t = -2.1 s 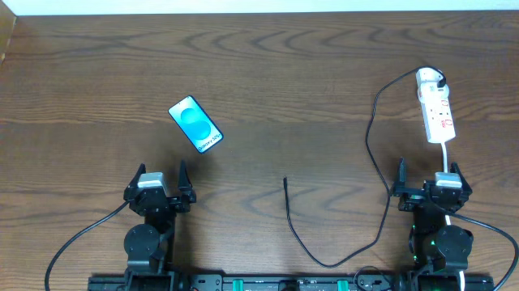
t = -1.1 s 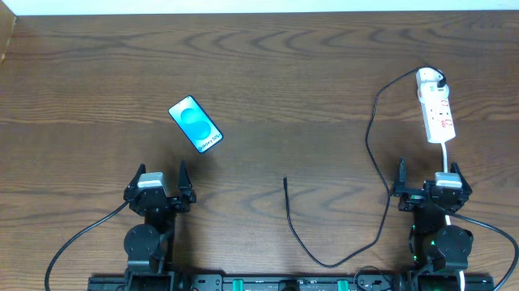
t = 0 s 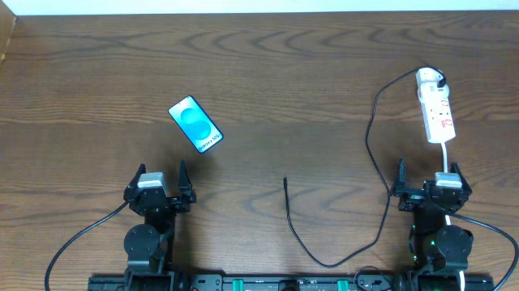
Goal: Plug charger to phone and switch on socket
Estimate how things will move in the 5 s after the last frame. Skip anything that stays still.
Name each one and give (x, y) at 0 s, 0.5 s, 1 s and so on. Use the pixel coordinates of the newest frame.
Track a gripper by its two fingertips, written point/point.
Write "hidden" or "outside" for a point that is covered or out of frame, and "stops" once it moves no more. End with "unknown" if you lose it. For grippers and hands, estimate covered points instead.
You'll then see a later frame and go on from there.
robot's left gripper: (144, 167)/(181, 165) (144, 167)/(181, 165) (144, 167)/(181, 165) (144, 167)/(181, 165) (143, 167)/(181, 164) (133, 150)/(174, 148) (128, 104)/(170, 101) (161, 96)/(184, 94) (150, 95)/(193, 82) (163, 112)/(198, 94) (168, 119)/(202, 102)

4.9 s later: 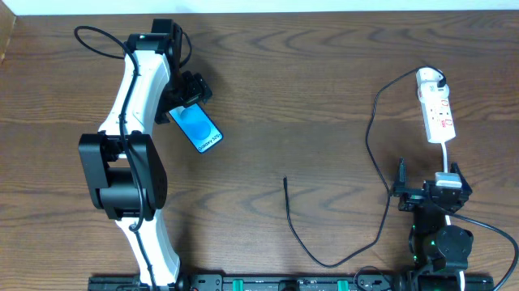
robot's left gripper: (168, 119)/(202, 102) (169, 120)/(201, 100) (172, 132)/(203, 112) (175, 137)/(205, 118) (176, 133)/(205, 114) (181, 131)/(211, 112) (181, 132)/(210, 113) (179, 133)/(209, 114) (177, 133)/(207, 114) stops

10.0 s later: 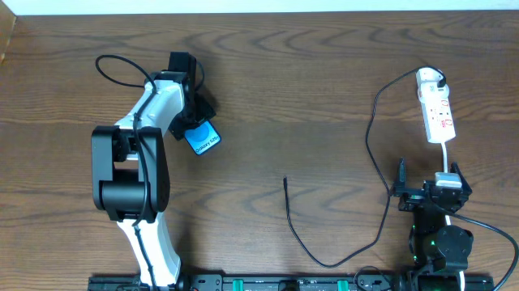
phone with blue screen: (195, 126) (195, 116) (204, 110) (222, 105) (239, 100) (247, 96) stops
robot's left gripper: (183, 133)/(204, 119) (180, 122)/(201, 107) (193, 111)/(214, 94) (221, 108)/(235, 86) (239, 109)/(244, 80) (246, 109)/(248, 77) stops

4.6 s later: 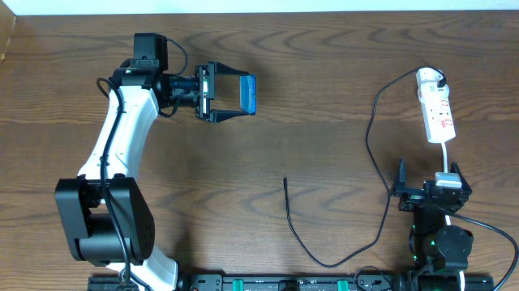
phone with blue screen: (247, 95) (247, 95) (247, 95) (246, 95) (241, 98) (236, 100) (231, 100) (227, 98) stops
robot's left gripper: (247, 109)/(248, 77) (247, 109)/(248, 77) (247, 109)/(248, 77) (247, 109)/(248, 77) (247, 109)/(248, 77) (235, 109)/(241, 81) (223, 109)/(232, 83) (221, 105)/(230, 79) stops
robot's right gripper: (402, 159)/(450, 164) (402, 159)/(450, 164) (402, 159)/(450, 164) (402, 159)/(450, 164) (402, 159)/(450, 164) (402, 159)/(450, 164) (402, 159)/(450, 164) (406, 158)/(454, 164) (408, 152)/(458, 156) (402, 135)/(453, 133) (351, 100)/(385, 82)

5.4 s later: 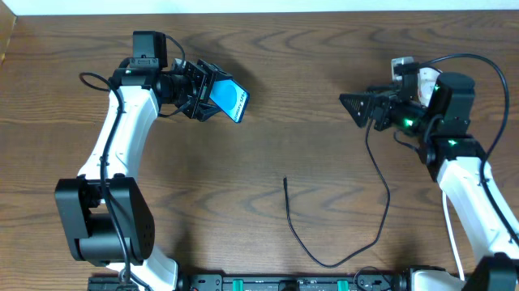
phone with blue screen: (226, 98) (238, 100) (247, 102) (261, 105) (274, 108) (282, 109) (285, 110) (286, 111) (289, 111) (313, 102) (300, 92)
robot's left gripper: (220, 104)/(230, 78) (233, 108)/(244, 82) (241, 107)/(252, 81) (256, 110)/(267, 84) (269, 115)/(280, 89) (278, 120)/(289, 93) (278, 120)/(289, 93) (283, 106)/(283, 104) (279, 115)/(291, 84) (275, 107)/(287, 72) (274, 94)/(285, 58)
robot's right gripper: (339, 96)/(363, 90) (297, 100)/(316, 97) (274, 109)/(296, 105) (271, 110)/(294, 107) (272, 111)/(293, 109) (276, 110)/(292, 110) (279, 111)/(287, 110) (284, 112)/(284, 112) (291, 112)/(291, 112) (312, 102)/(312, 102) (305, 92)/(305, 92)

